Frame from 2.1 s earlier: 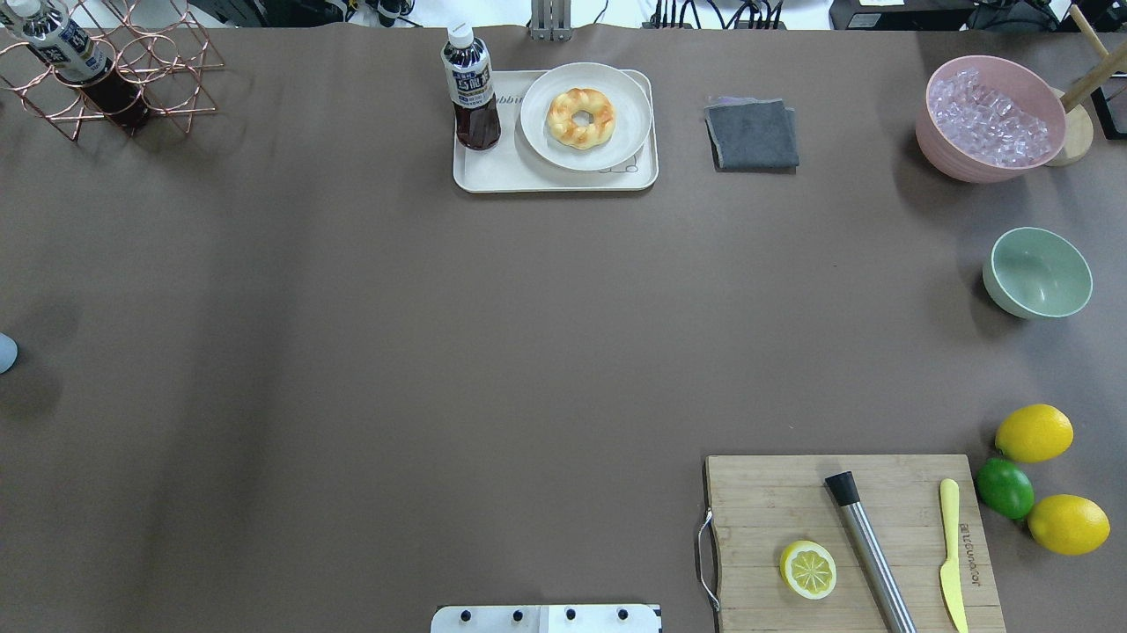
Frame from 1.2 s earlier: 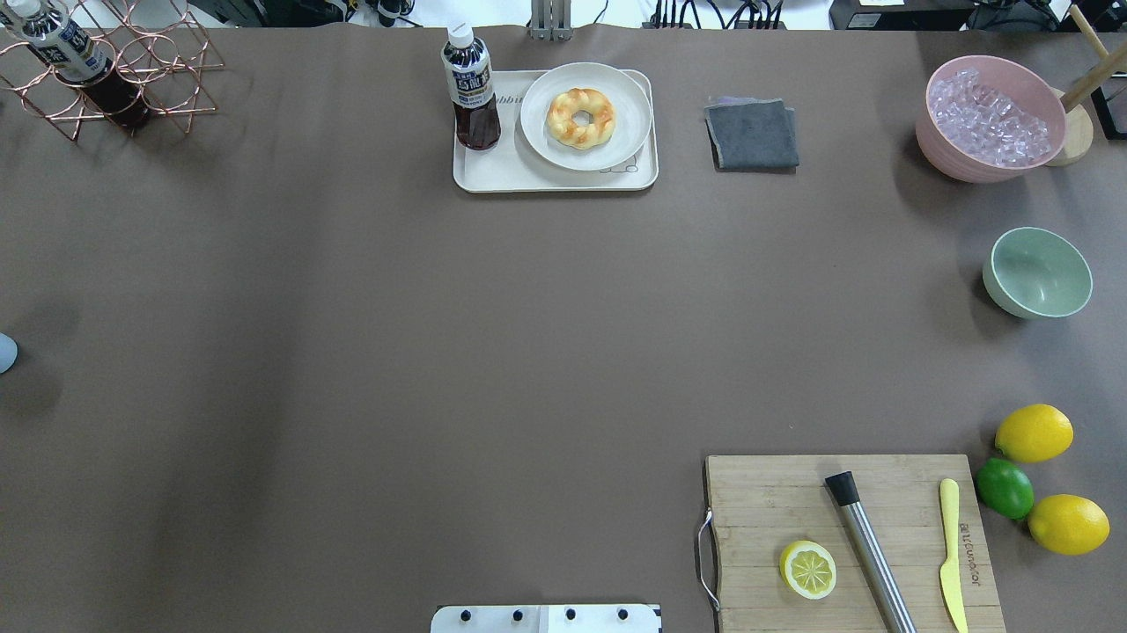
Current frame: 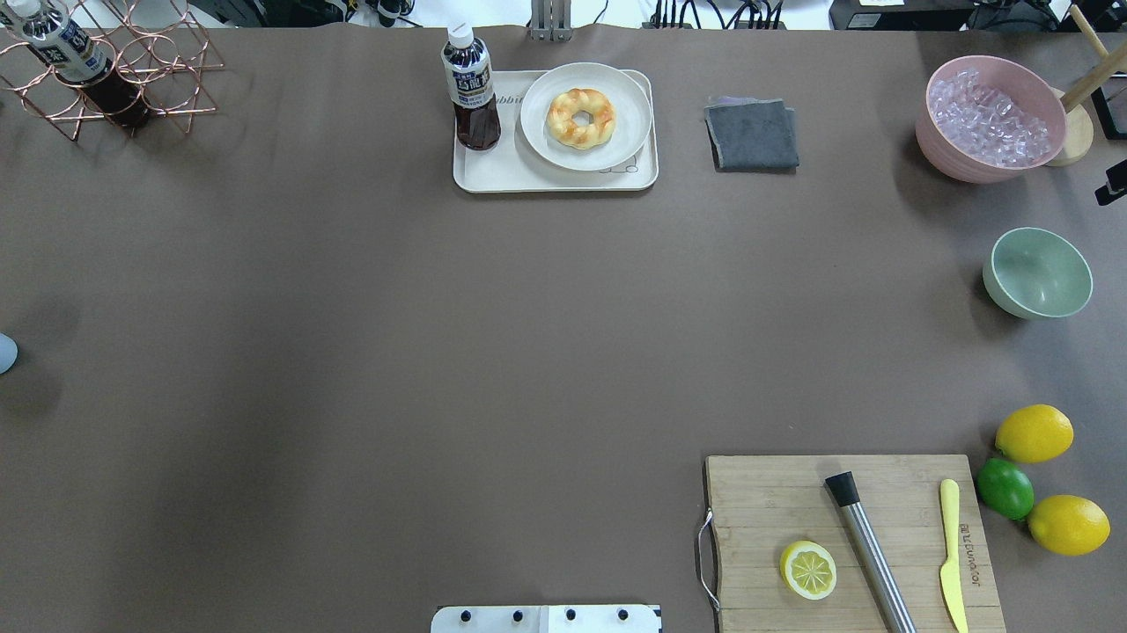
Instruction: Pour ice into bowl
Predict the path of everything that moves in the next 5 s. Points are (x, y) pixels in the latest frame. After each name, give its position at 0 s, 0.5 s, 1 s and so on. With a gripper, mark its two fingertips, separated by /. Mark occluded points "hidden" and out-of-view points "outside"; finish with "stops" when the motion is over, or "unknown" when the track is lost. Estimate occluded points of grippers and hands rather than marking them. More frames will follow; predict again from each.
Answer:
green bowl: (1037, 273) (1037, 273) (1037, 273) (1037, 273) (1037, 273) (1044, 284) (1016, 239) (985, 188) (923, 128) (803, 113) (664, 125)
robot's left gripper: outside outside outside outside outside outside outside outside/(11, 319) outside/(15, 291) outside/(21, 292) outside/(16, 299)
robot's right gripper: (1115, 206)/outside (1074, 211)/outside (1051, 224)/(1110, 216) (1051, 256)/(1106, 243) (1071, 281)/(1109, 270) (1087, 283)/(1090, 282) (1068, 266)/(1071, 265) (1040, 193)/(1043, 193) (997, 123)/(1001, 123) (870, 104)/(874, 104) (703, 121)/(707, 121)

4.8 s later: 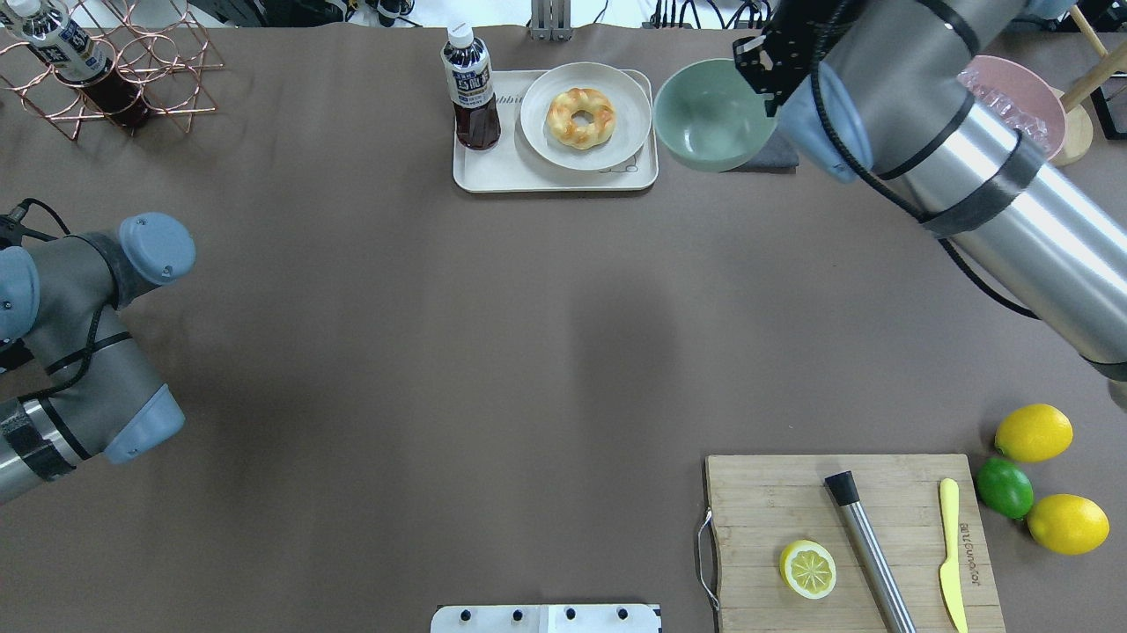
green bowl: (715, 114) (569, 147) (454, 189) (424, 250) (394, 312) (379, 343) (382, 337) stops
robot's left gripper: outside/(18, 297) outside/(15, 300) outside/(23, 312) outside/(17, 320) outside outside outside outside outside (0, 314)/(26, 272) (131, 284)/(158, 242)
robot's right gripper: (762, 111)/(766, 111) (592, 151)/(596, 151) (461, 209)/(465, 209) (421, 267)/(425, 267) (422, 324)/(426, 324) (436, 328)/(440, 328) (427, 273)/(477, 271) (502, 152)/(568, 149) (699, 66)/(764, 56) (884, 46)/(946, 40) (1047, 93)/(1115, 91)

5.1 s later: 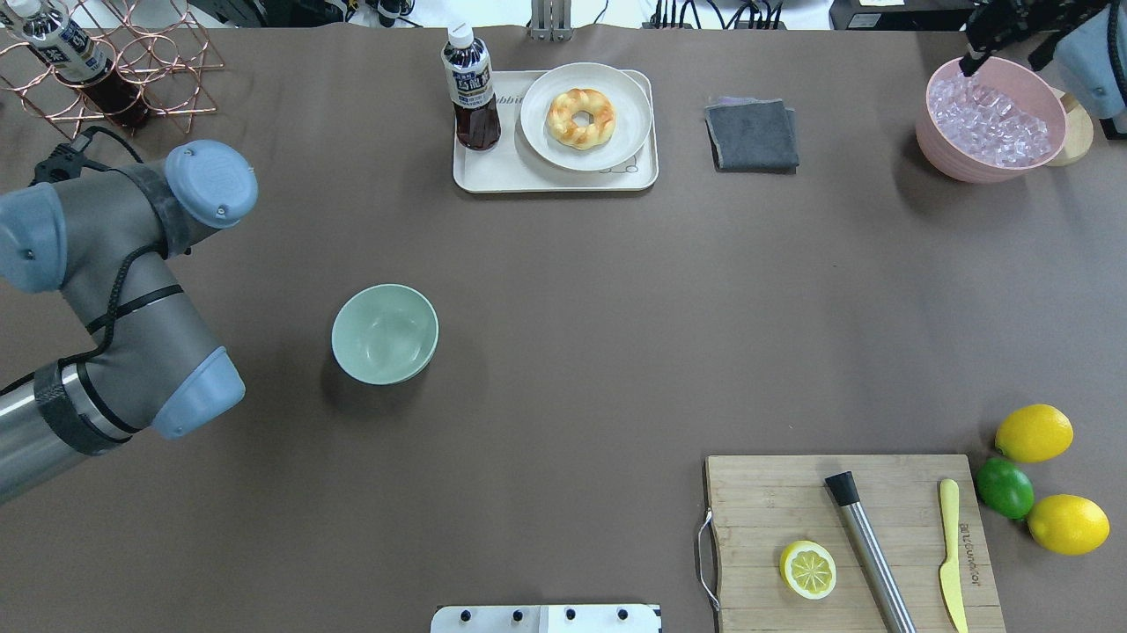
light blue cup: hidden hidden hidden hidden hidden (424, 308) (441, 323) (447, 331) (429, 327) (429, 305) (434, 289)
robot's left gripper: (161, 287)/(188, 245) (283, 318)/(311, 275) (347, 329)/(376, 283) (401, 327)/(426, 283) (423, 317)/(444, 271) (423, 331)/(440, 285) (444, 356)/(459, 309) (452, 356)/(461, 308) (438, 356)/(443, 307) (445, 332)/(444, 283) (455, 316)/(450, 266)
robot's right gripper: (1079, 103)/outside outside outside outside outside outside stops

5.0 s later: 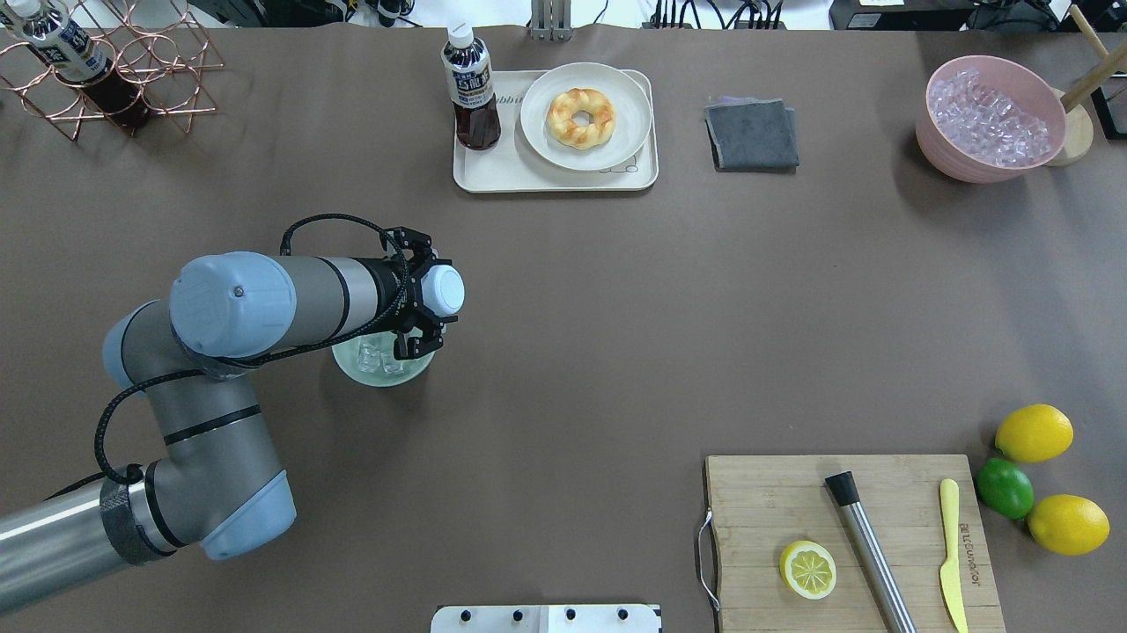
light blue cup: (435, 290) (428, 274) (355, 216) (215, 183) (65, 155) hidden hidden hidden hidden hidden hidden
robot's left gripper: (454, 316)/(450, 267) (453, 299)/(446, 249) (383, 251)/(380, 200) (270, 196)/(271, 144) (66, 186)/(71, 135) outside outside outside outside outside outside

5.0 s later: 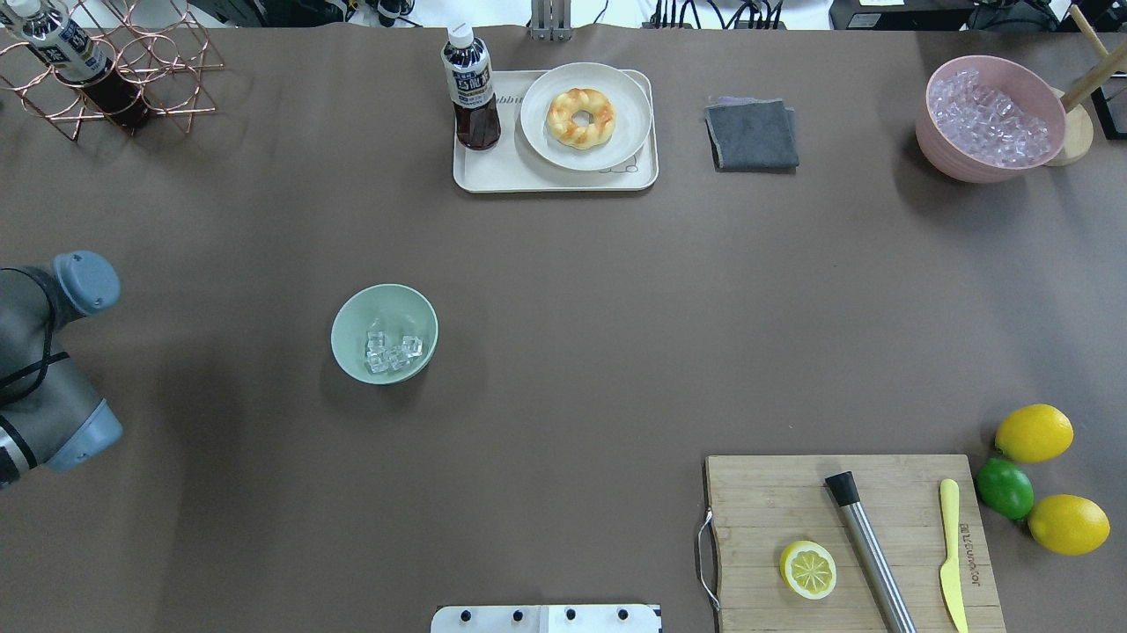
robot's right gripper: outside outside outside (1047, 147)/(1123, 154) (751, 182)/(825, 196) (531, 268)/(604, 277) (415, 348)/(487, 350) (396, 362)/(465, 361) (420, 350)/(462, 350) (443, 338)/(451, 338) (446, 309)/(450, 309)

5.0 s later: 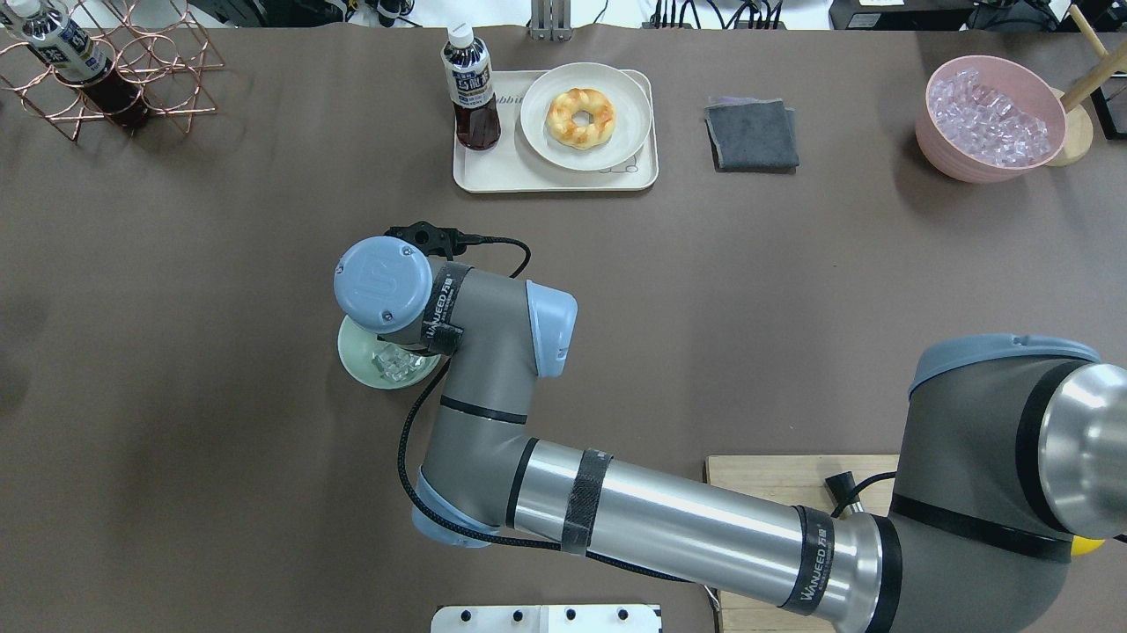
green bowl: (391, 339) (446, 266) (533, 230) (698, 218) (908, 210) (1048, 227) (1078, 246) (1101, 264) (1109, 276) (1113, 284) (1115, 287)
clear ice cubes: (398, 359) (454, 285) (537, 249) (695, 236) (895, 225) (1027, 237) (1059, 257) (1084, 274) (1095, 287) stops
robot's right gripper: (445, 312)/(449, 312) (484, 255)/(487, 255) (619, 217)/(623, 217) (814, 194)/(817, 193) (973, 197)/(976, 196) (1091, 223)/(1094, 222) outside outside outside outside outside

